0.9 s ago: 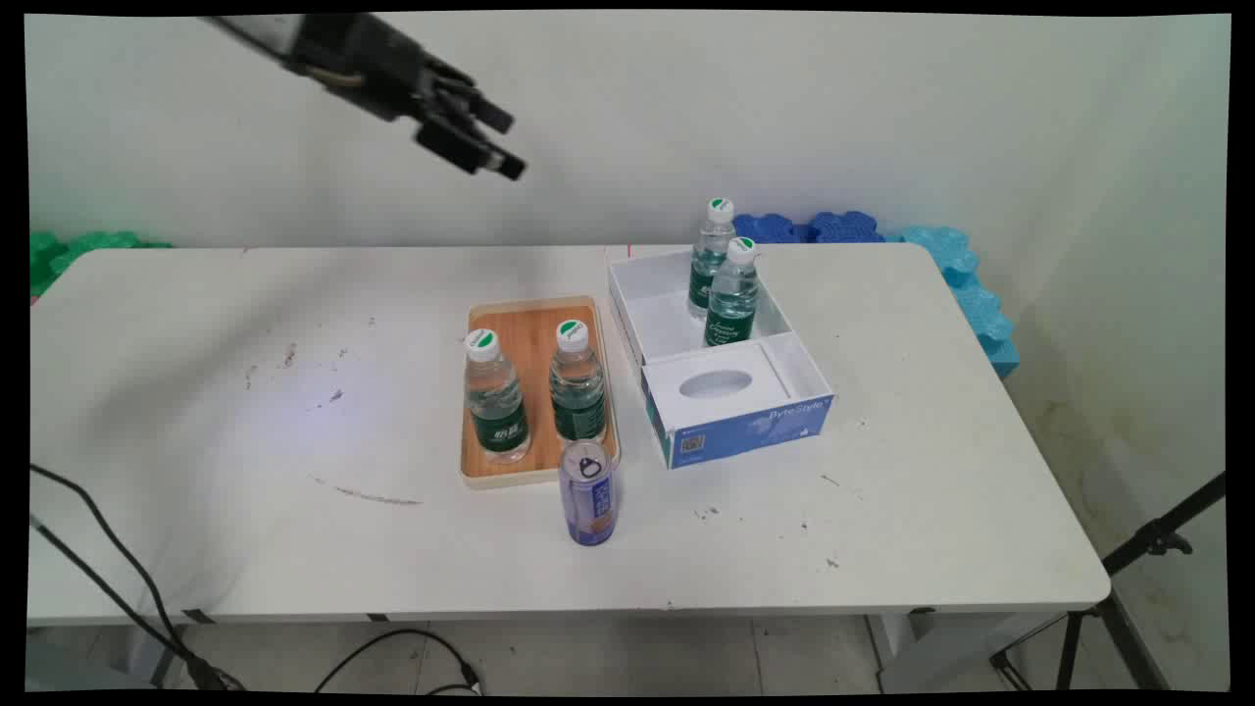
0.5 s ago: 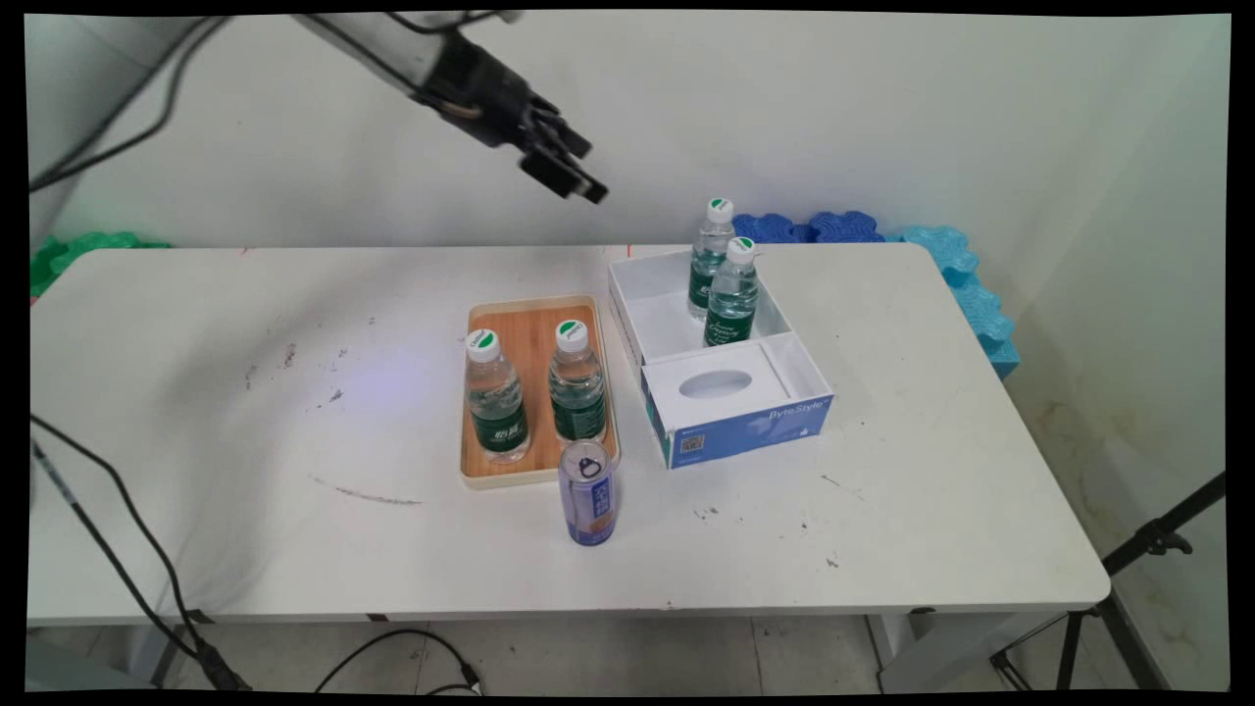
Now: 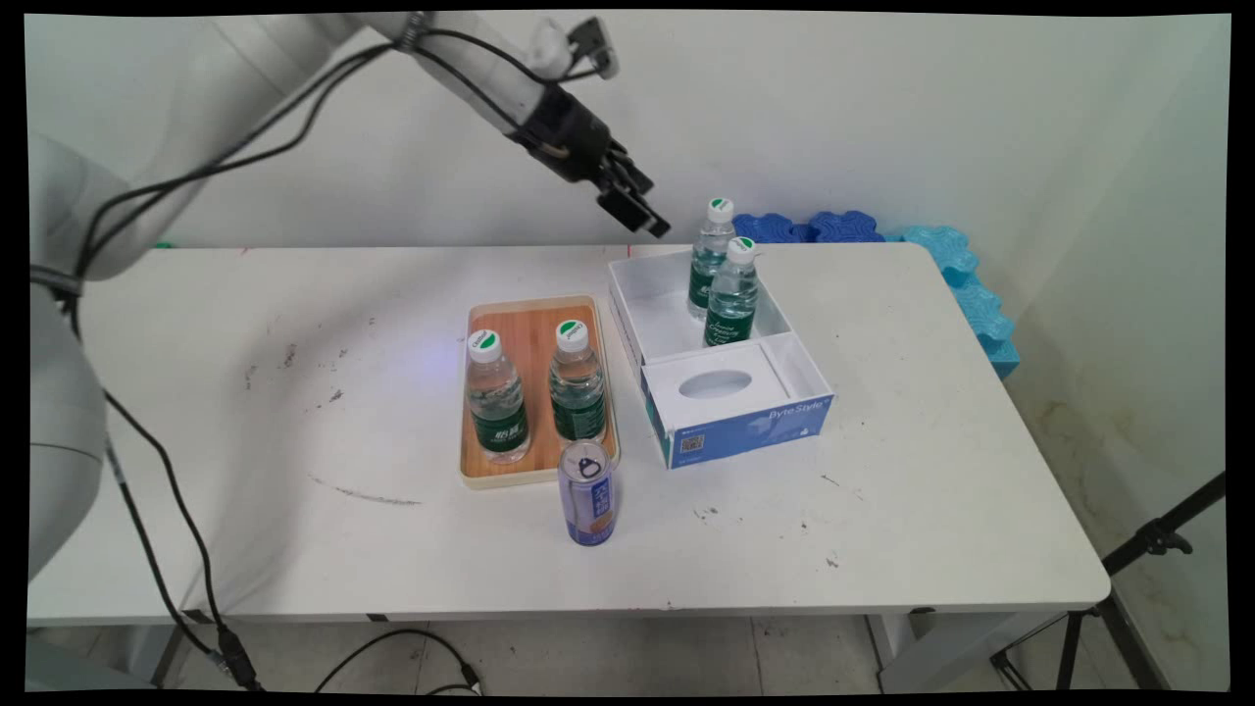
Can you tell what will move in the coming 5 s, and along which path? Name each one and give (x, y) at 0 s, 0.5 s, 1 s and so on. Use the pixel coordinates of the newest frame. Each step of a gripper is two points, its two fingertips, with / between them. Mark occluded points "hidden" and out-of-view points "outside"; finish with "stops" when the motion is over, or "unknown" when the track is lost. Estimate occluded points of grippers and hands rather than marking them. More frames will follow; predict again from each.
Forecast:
water bottle with green label: (710, 261) (710, 261) (711, 260) (713, 259) (701, 226) (645, 175) (544, 200) (527, 238) (551, 267) (563, 291) (564, 311)
robot gripper: (663, 231)/(649, 188) (698, 255)/(686, 214) (707, 258)/(700, 223) (714, 260)/(714, 232) (707, 229)/(711, 206) (654, 179)/(657, 156) (550, 206)/(552, 181) (534, 245)/(535, 218) (559, 273)/(559, 246) (572, 297)/(572, 271) (573, 322)/(575, 290)

